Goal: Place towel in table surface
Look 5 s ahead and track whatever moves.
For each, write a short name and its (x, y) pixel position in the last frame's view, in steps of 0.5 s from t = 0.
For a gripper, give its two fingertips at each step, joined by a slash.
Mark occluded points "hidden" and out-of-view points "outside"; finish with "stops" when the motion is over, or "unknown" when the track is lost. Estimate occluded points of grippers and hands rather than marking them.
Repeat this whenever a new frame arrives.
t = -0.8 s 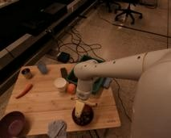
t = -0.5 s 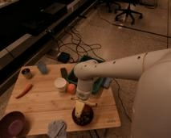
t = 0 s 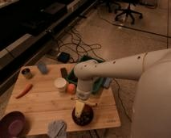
robot's right gripper: (78, 115)/(84, 99) (78, 115)/(84, 98) (78, 115)/(84, 98) (71, 112)/(76, 94) (55, 113)/(60, 93) (55, 114)/(59, 93) (50, 123)/(55, 101) (56, 126)/(61, 104) (58, 129)/(62, 108) (57, 132)/(61, 111) (56, 133)/(60, 113)

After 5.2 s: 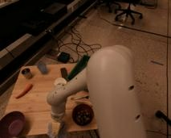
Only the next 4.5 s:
grey towel: (57, 130) (57, 130) (58, 129) (58, 126) (59, 112) (57, 94) (51, 84) (49, 85) (47, 97) (47, 105)
robot's right gripper: (55, 134)/(59, 114) (56, 129)/(58, 118) (56, 124)/(56, 122) (55, 119)/(55, 118) (56, 105)/(57, 104) (56, 87)/(56, 86) (48, 76)/(48, 75) (46, 75)/(47, 74) (46, 89)/(46, 88) (46, 104)/(46, 101)

